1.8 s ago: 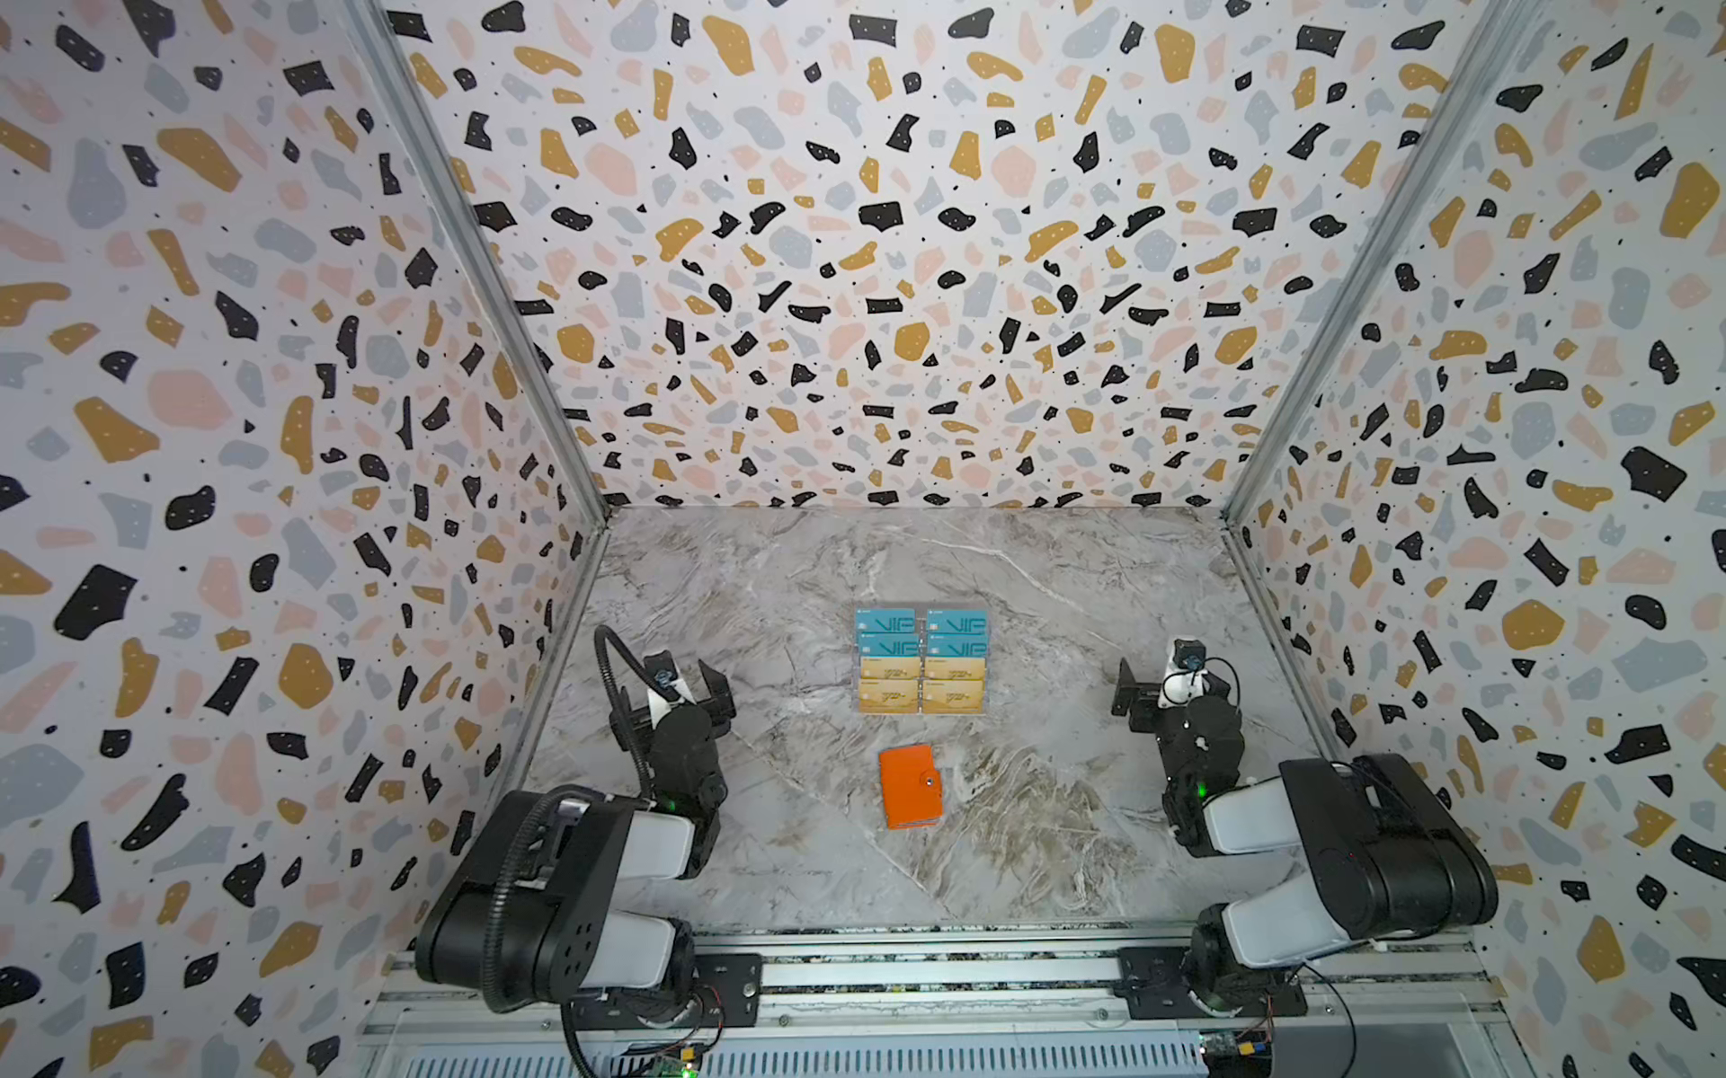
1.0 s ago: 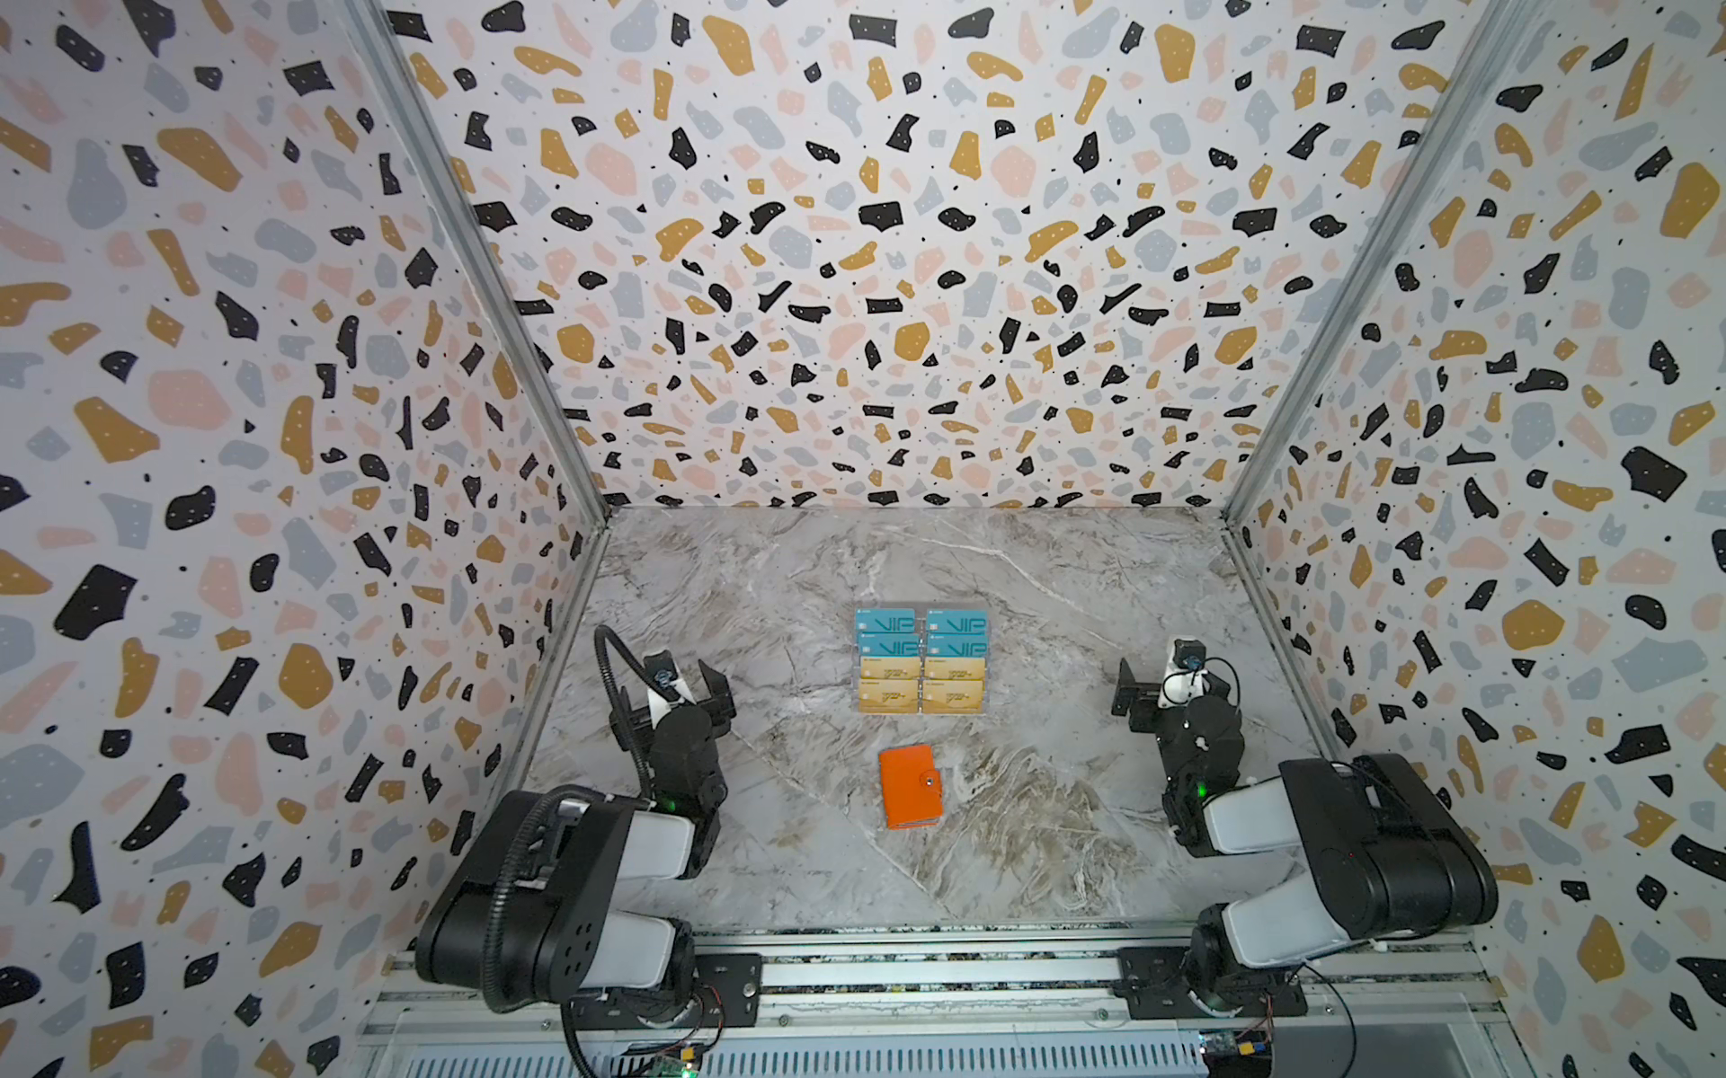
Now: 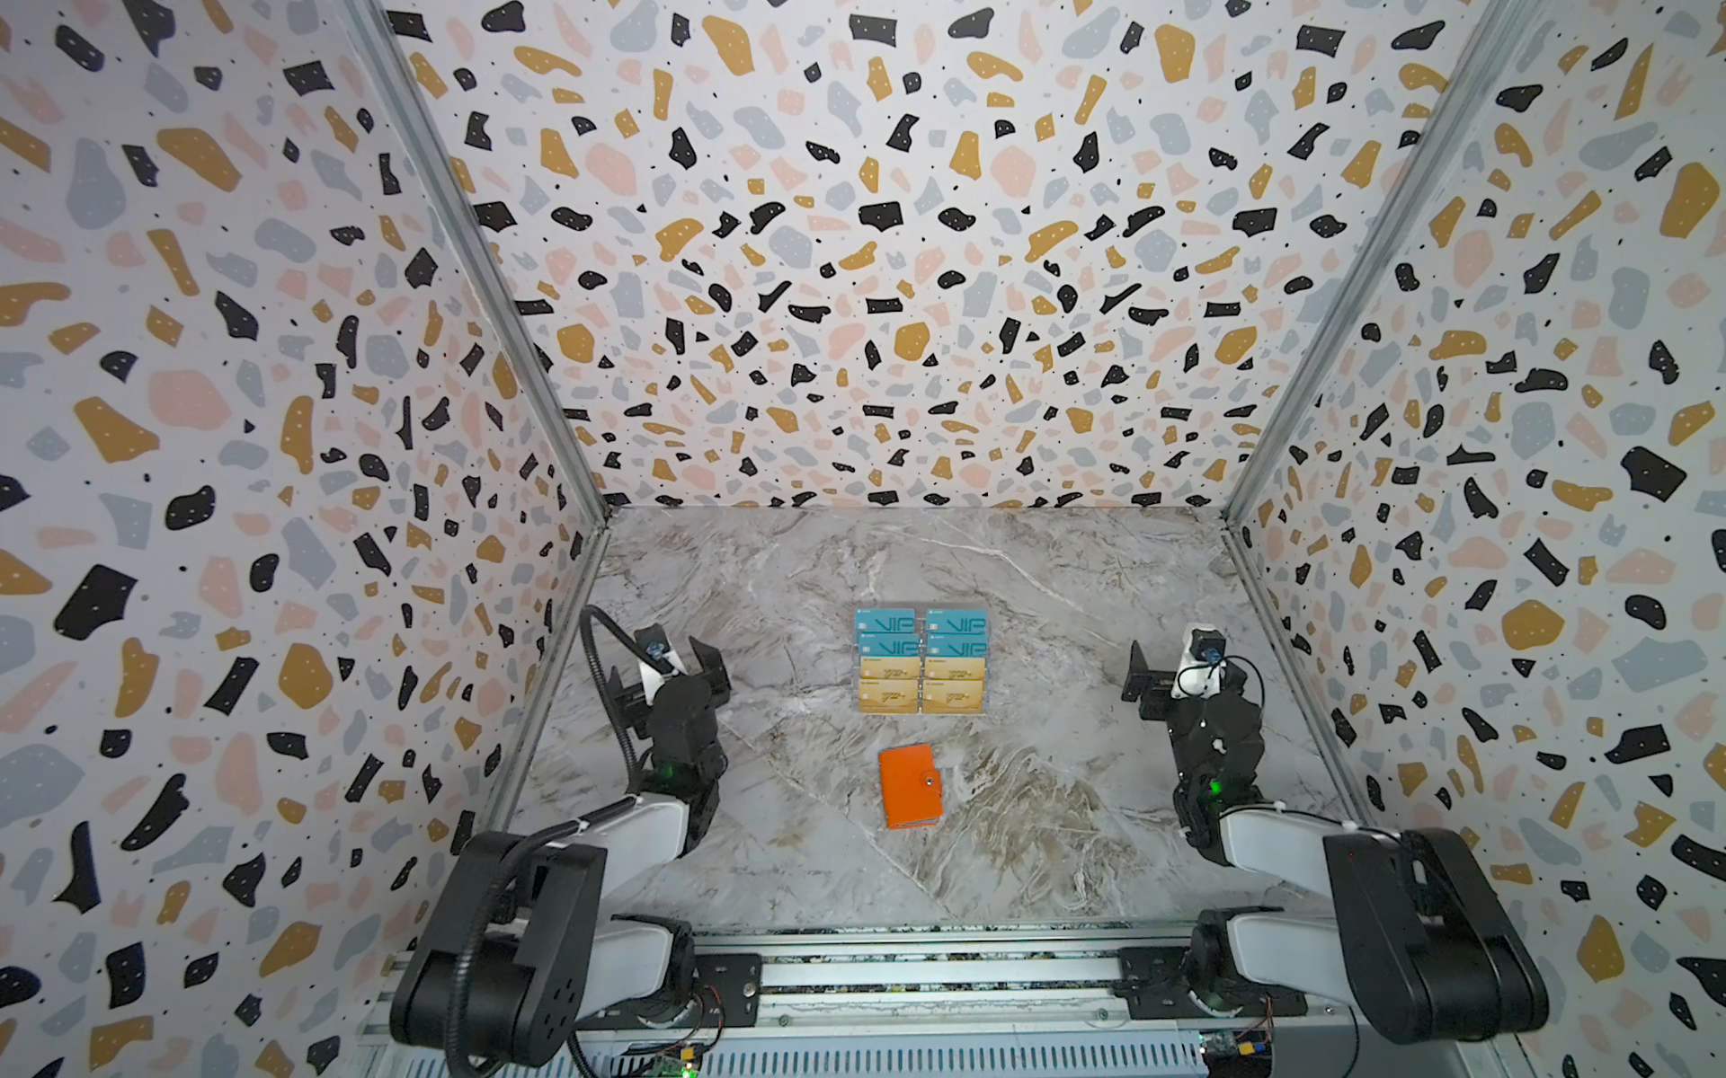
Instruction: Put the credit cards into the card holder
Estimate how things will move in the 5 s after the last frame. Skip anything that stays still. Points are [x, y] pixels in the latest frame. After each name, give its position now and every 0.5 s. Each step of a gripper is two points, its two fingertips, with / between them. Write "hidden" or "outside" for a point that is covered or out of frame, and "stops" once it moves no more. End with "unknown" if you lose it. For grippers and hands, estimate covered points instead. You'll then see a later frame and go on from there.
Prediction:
orange card holder: [912, 784] [912, 784] [912, 784] [912, 784] [912, 784] [912, 784] [913, 782] [912, 777] [907, 754] stops
robot's left gripper: [616, 672]/[687, 645] [693, 605]/[754, 584] [805, 675]/[847, 670] [856, 756]/[886, 749] [869, 776]/[898, 768] [884, 780]/[911, 769] [897, 782]/[916, 773] [904, 778]/[907, 776] [898, 741]/[902, 740] stops
robot's right gripper: [1137, 641]/[1206, 644] [1061, 596]/[1108, 588] [937, 733]/[959, 724] [927, 780]/[943, 775] [928, 783]/[940, 778] [932, 789]/[942, 786] [932, 789]/[940, 787] [932, 788]/[940, 786] [911, 758]/[931, 750] stops

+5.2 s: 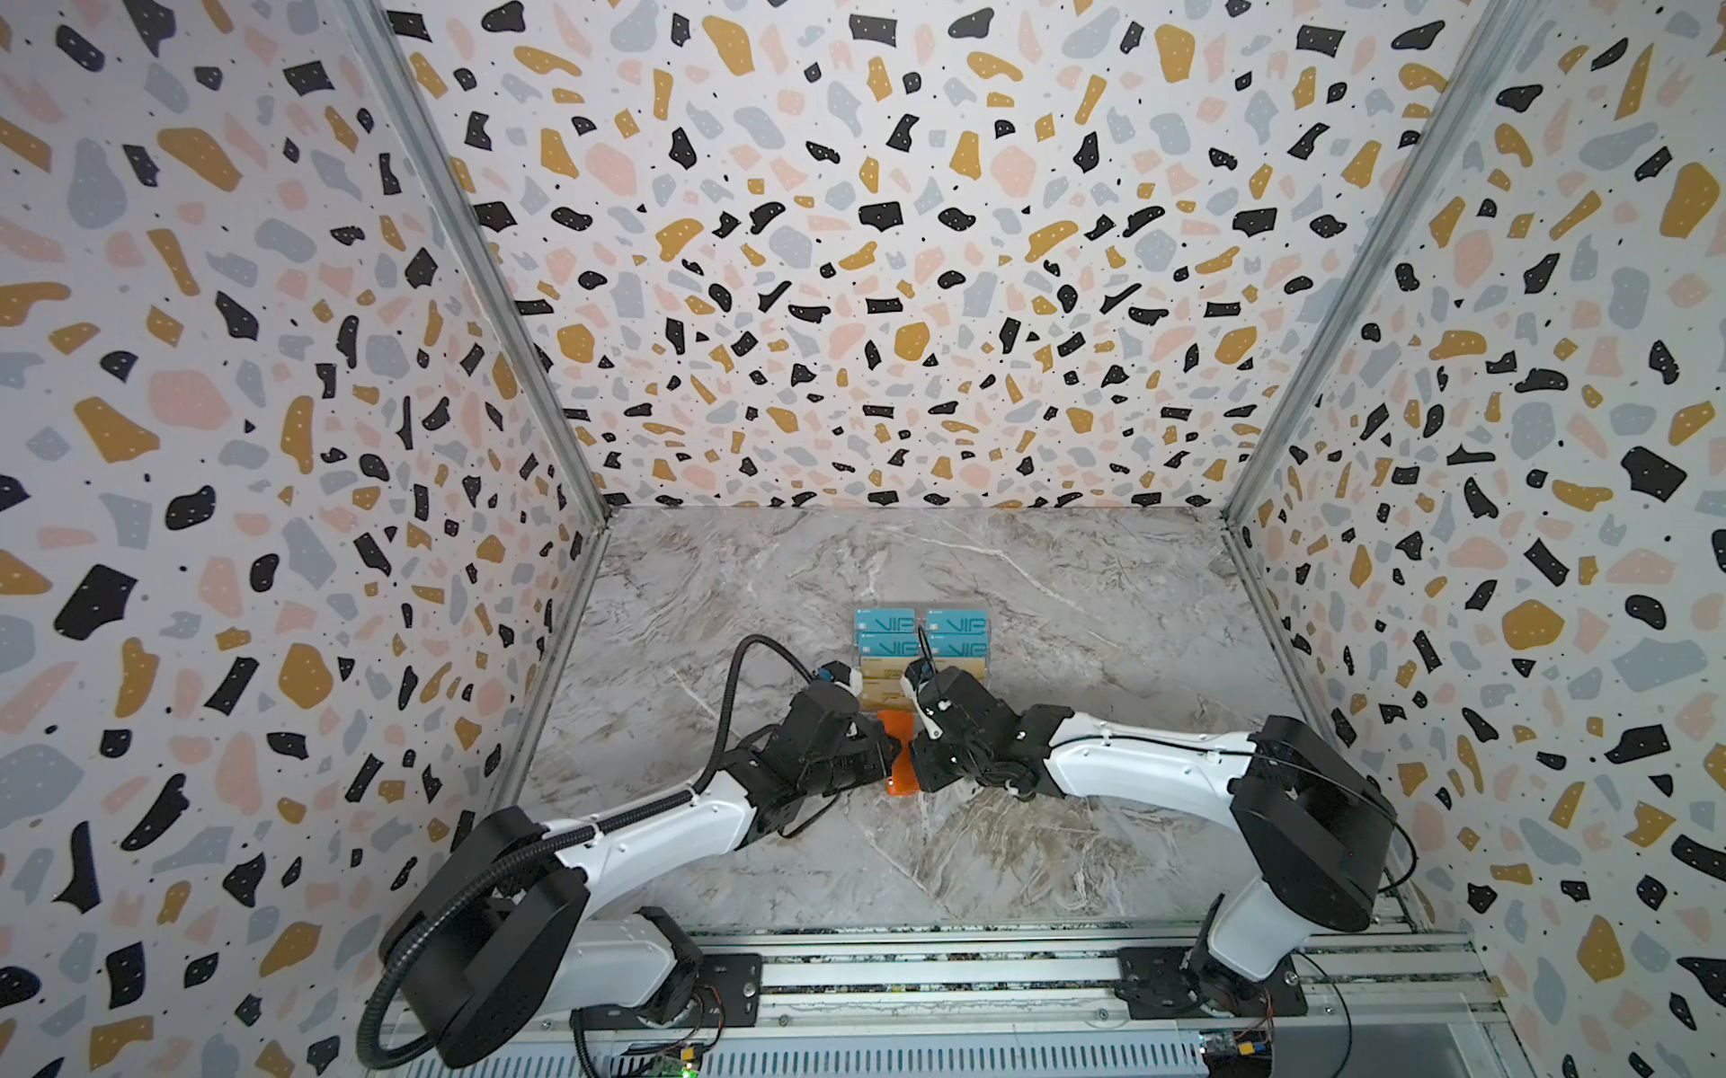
orange card holder: [906, 752] [908, 752] [916, 751] [924, 748] [933, 744] [940, 738] [948, 732] [947, 725] stops
robot's left gripper: [896, 747]/[899, 746] [898, 745]/[902, 744] [911, 746]/[915, 744] [912, 743]/[915, 741] [921, 739]/[924, 738] [932, 731]/[933, 730] [937, 727]/[939, 726] [911, 714]/[933, 703] [909, 678]/[951, 673] [910, 695]/[956, 697] [898, 701]/[932, 703]
robot's right gripper: [916, 749]/[917, 749] [940, 744]/[940, 743] [942, 751]/[957, 747] [951, 750]/[961, 746] [950, 752]/[961, 745] [954, 762]/[959, 756] [954, 759]/[954, 757] [955, 753]/[955, 752] [947, 729]/[949, 727] stops

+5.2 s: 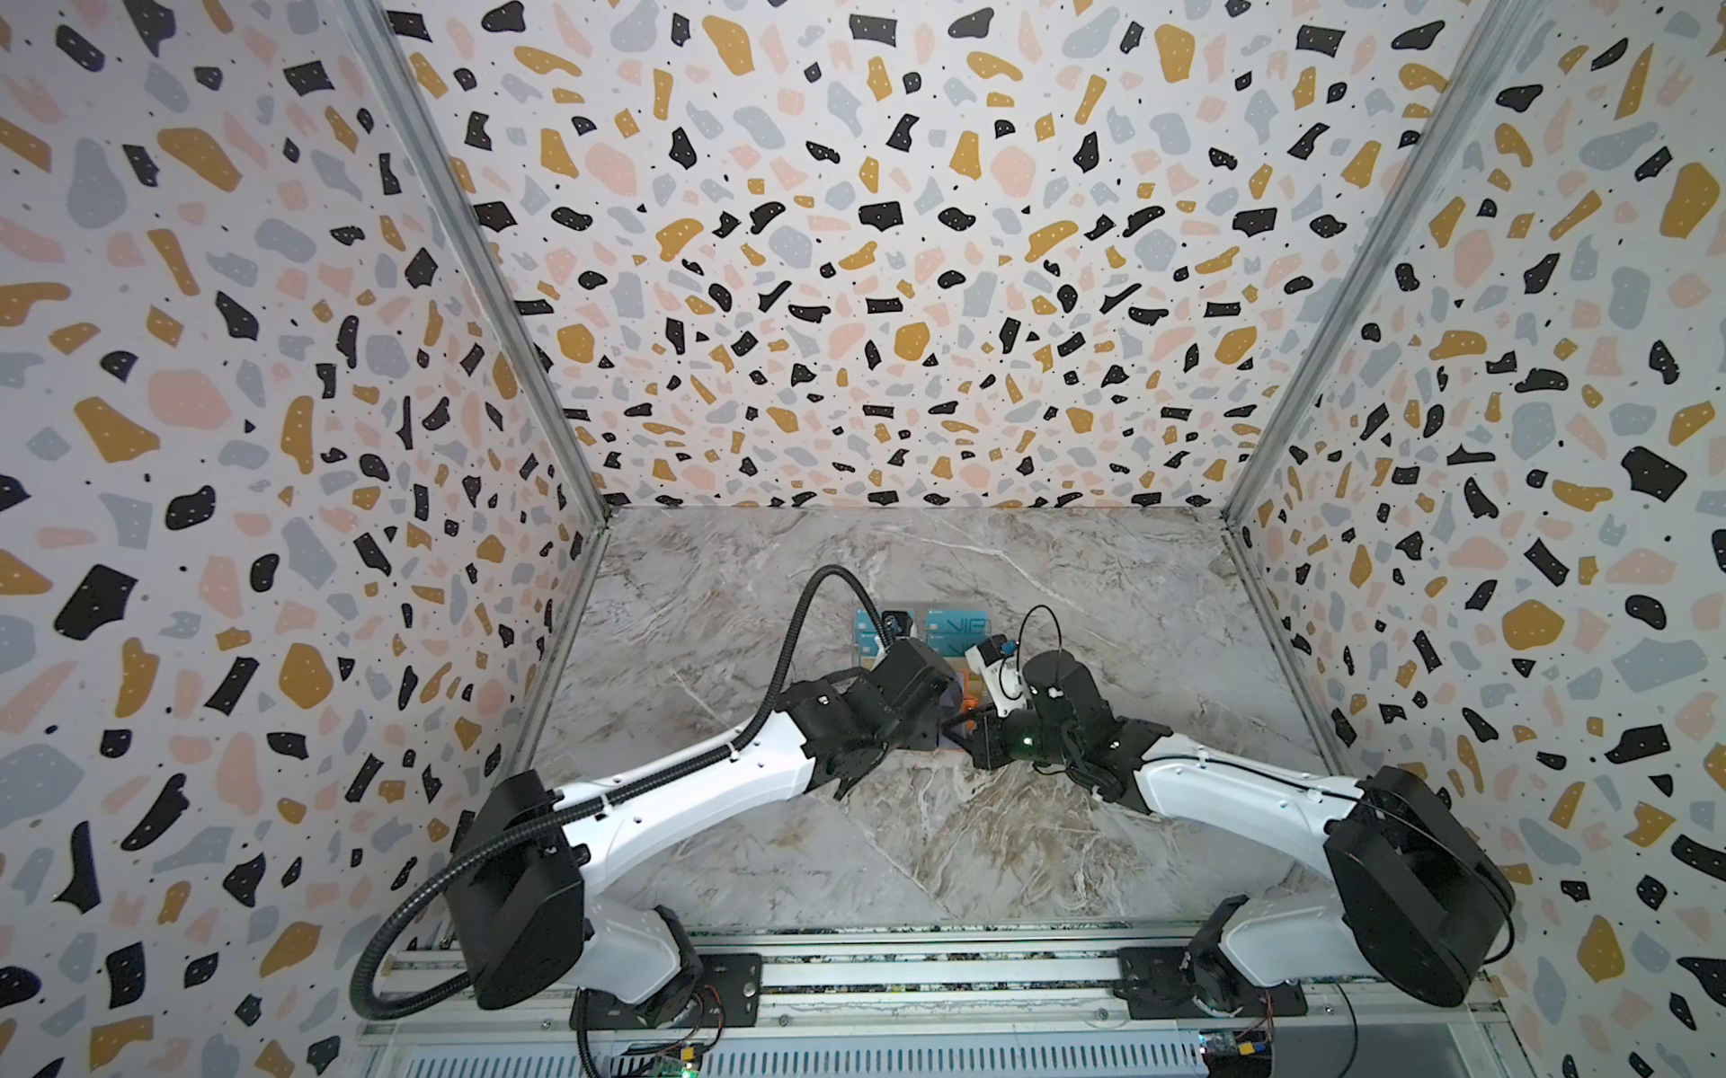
orange card holder: [952, 711] [948, 728] [944, 744] [940, 761] [935, 779] stops
robot's left gripper: [899, 703]/[927, 704] [909, 734]/[919, 734] [909, 751]/[909, 751] [924, 790]/[925, 790] [909, 813]/[910, 813] [896, 818]/[897, 818] [878, 798]/[899, 797] [880, 741]/[913, 738] [867, 792]/[898, 792] [884, 802]/[884, 802] [868, 800]/[886, 794]
robot's right gripper: [944, 729]/[946, 728] [943, 728]/[946, 727] [957, 743]/[960, 742] [978, 760]/[995, 757] [942, 769]/[951, 766] [932, 778]/[940, 774] [935, 792]/[944, 788] [921, 789]/[932, 782] [916, 790]/[926, 784] [919, 788]/[929, 782] [931, 792]/[940, 786]

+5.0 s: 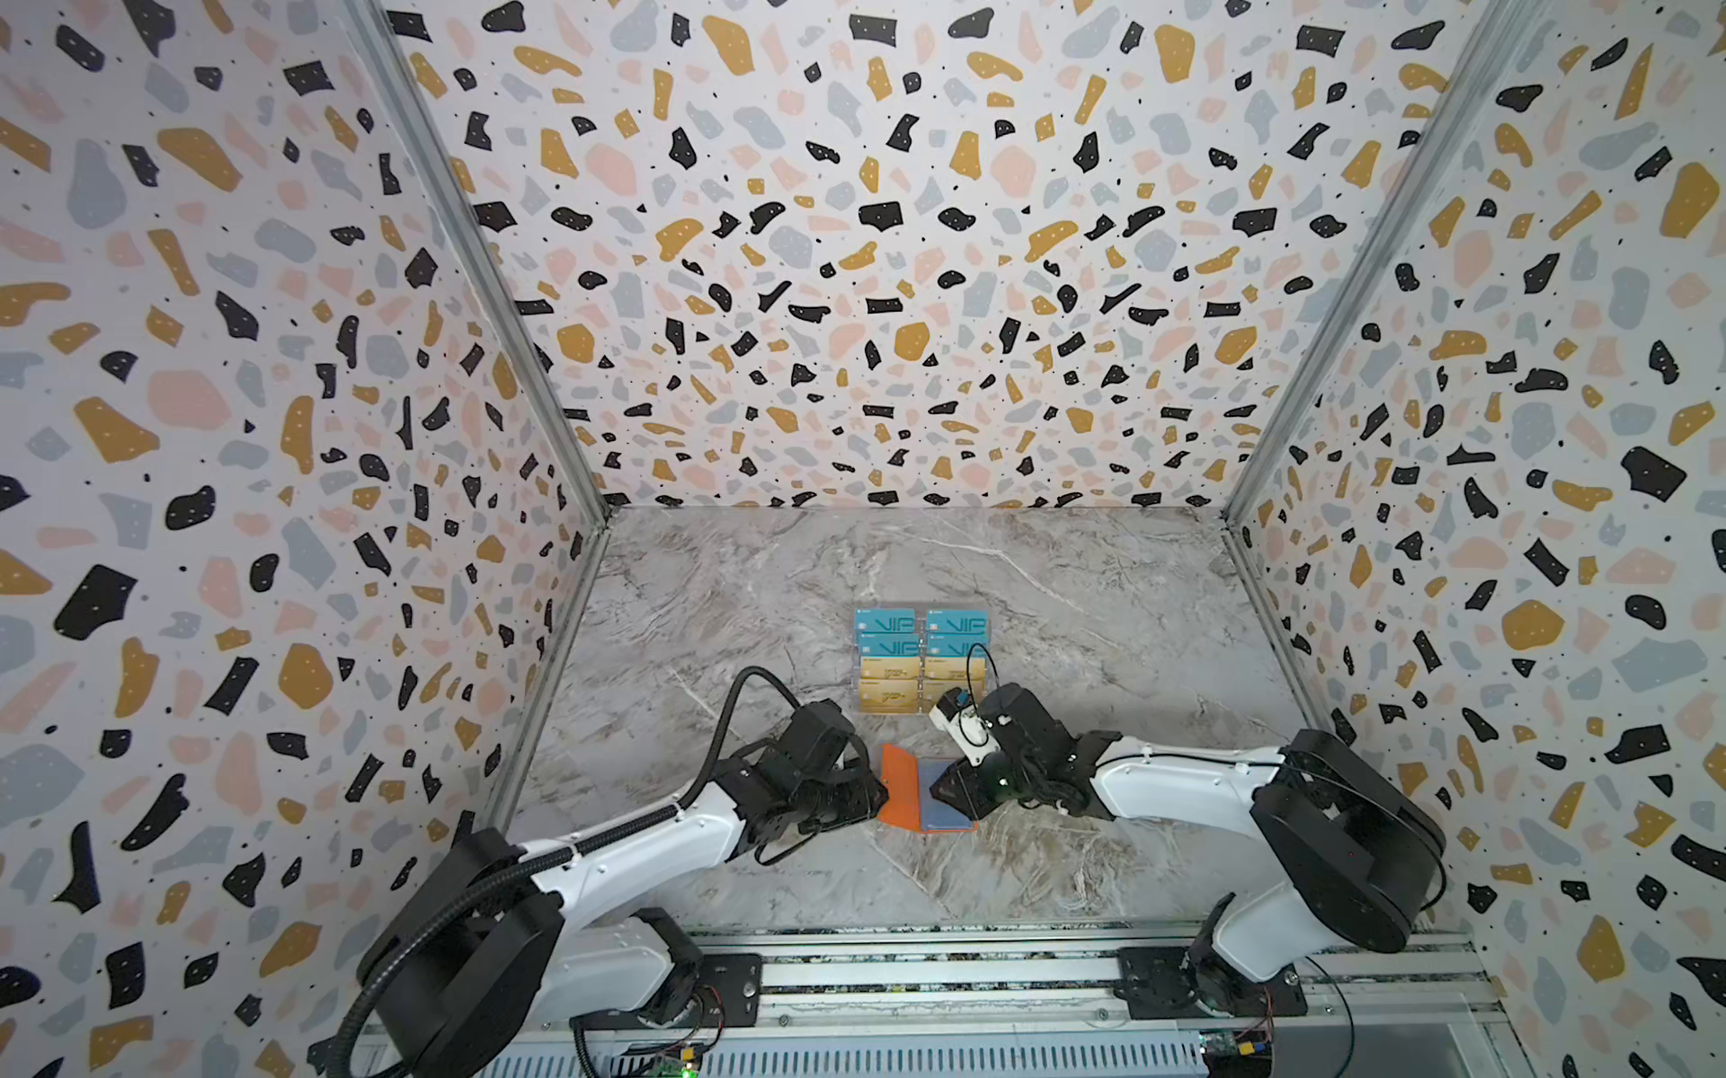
robot's left gripper: [868, 800]/[886, 794] [915, 728]/[928, 723] [913, 769]/[921, 766] [894, 796]/[895, 796] [895, 802]/[896, 802] [912, 773]/[923, 773] [917, 785]/[931, 782] stops

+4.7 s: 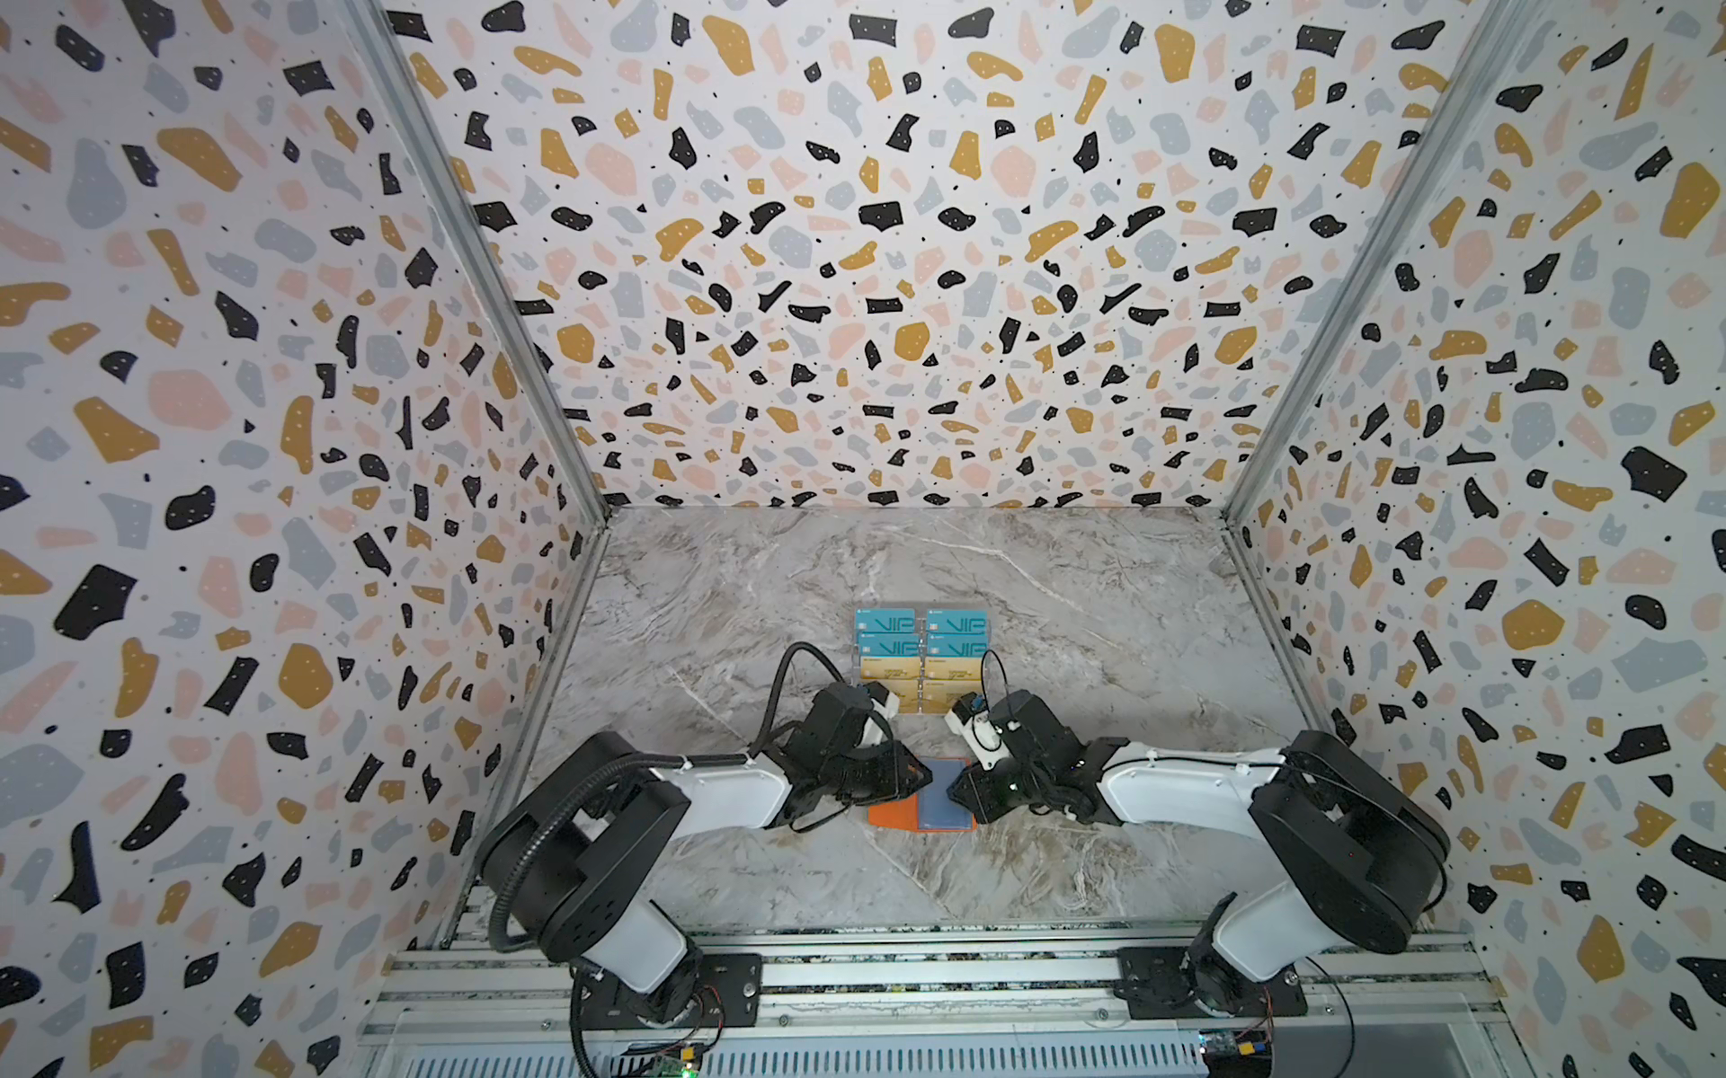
robot's left gripper: [919, 781]/[931, 778] [924, 788]/[937, 785] [929, 786]/[941, 782] [937, 787]/[947, 782] [941, 785]/[942, 785] [939, 786]/[939, 786] [939, 788]/[939, 788] [931, 789]/[948, 777] [883, 755]/[900, 747] [891, 768]/[897, 767] [893, 798]/[896, 798]
robot's right gripper: [948, 793]/[954, 790] [948, 793]/[953, 790] [948, 793]/[953, 790] [948, 792]/[953, 789] [954, 778]/[960, 775] [973, 773]/[979, 771] [964, 780]/[969, 779] [952, 793]/[957, 791] [927, 790]/[932, 787] [914, 801]/[919, 798] [911, 790]/[920, 785]

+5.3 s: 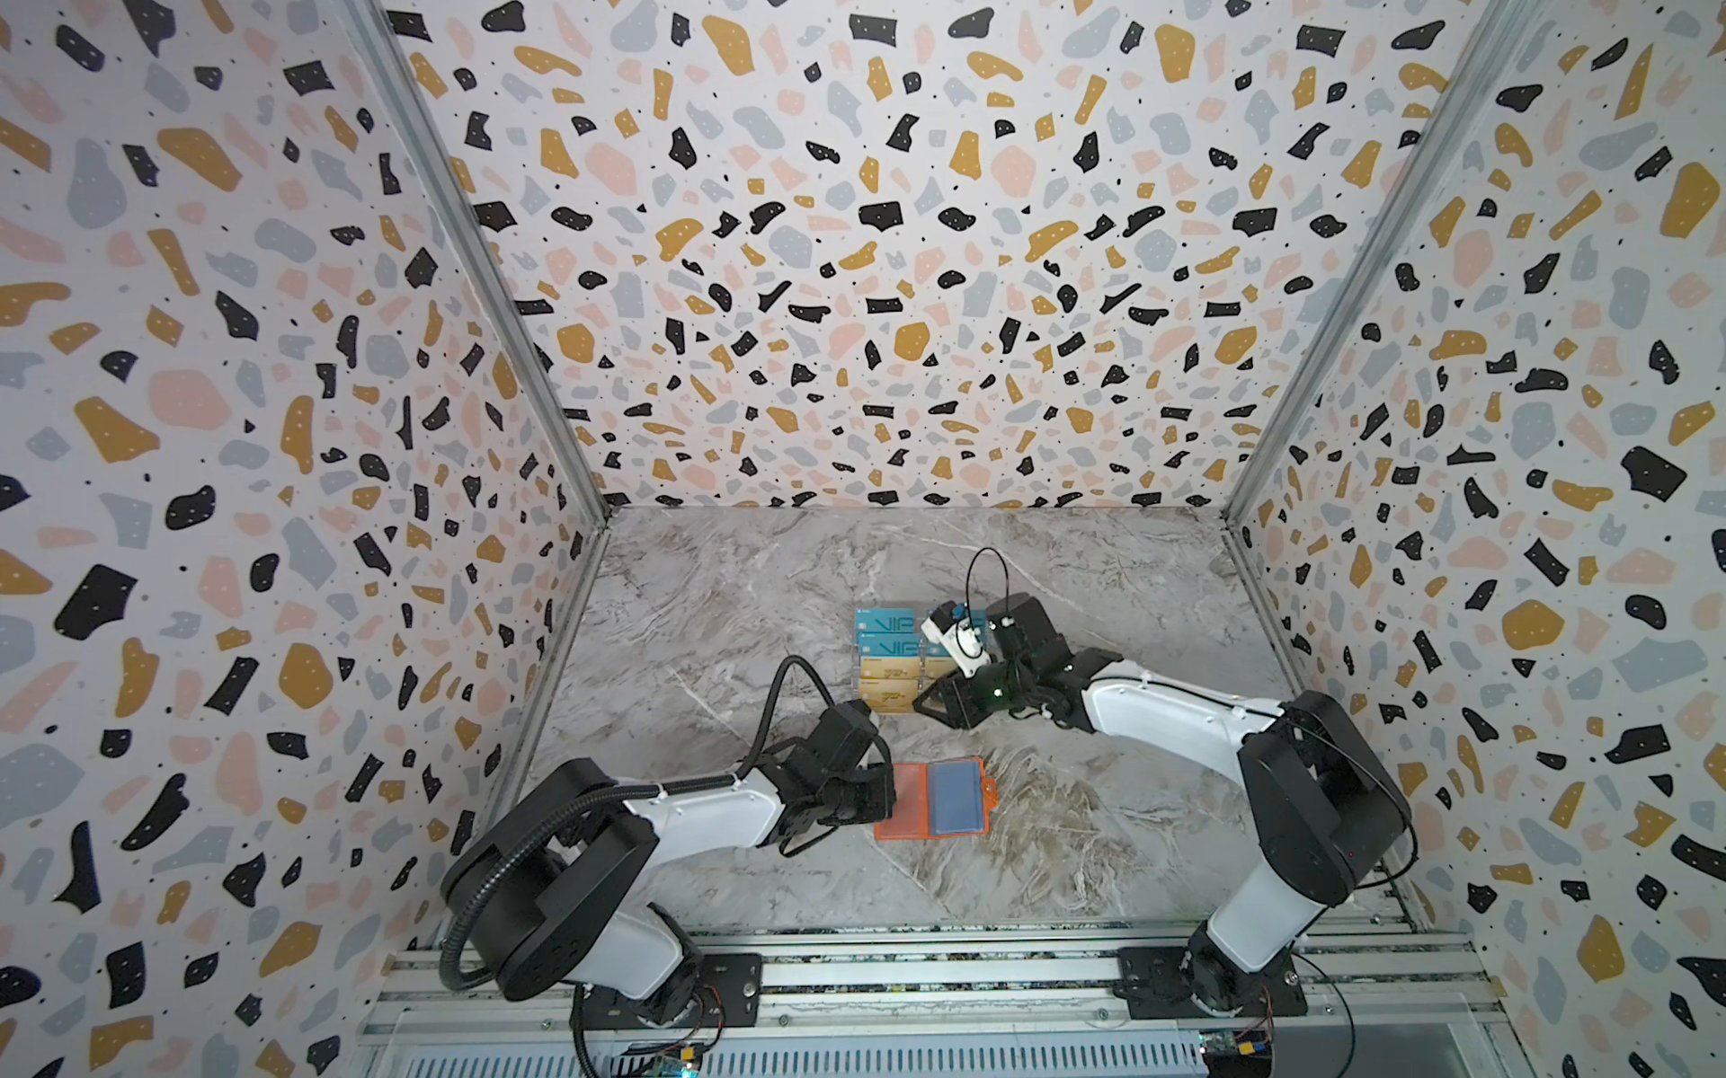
yellow credit card: [952, 695] [952, 695] [952, 695] [952, 695] [952, 695] [952, 695] [950, 695] [947, 690] [948, 690] [949, 732] [947, 802]
robot's right gripper: [913, 709]/[927, 699] [920, 683]/[932, 671] [931, 681]/[943, 669] [936, 689]/[943, 682] [939, 694]/[949, 684] [941, 693]/[948, 684] [937, 693]/[944, 685] [934, 677]/[935, 676] [930, 660]/[931, 659] [947, 760]/[948, 760] [951, 794]/[951, 794]

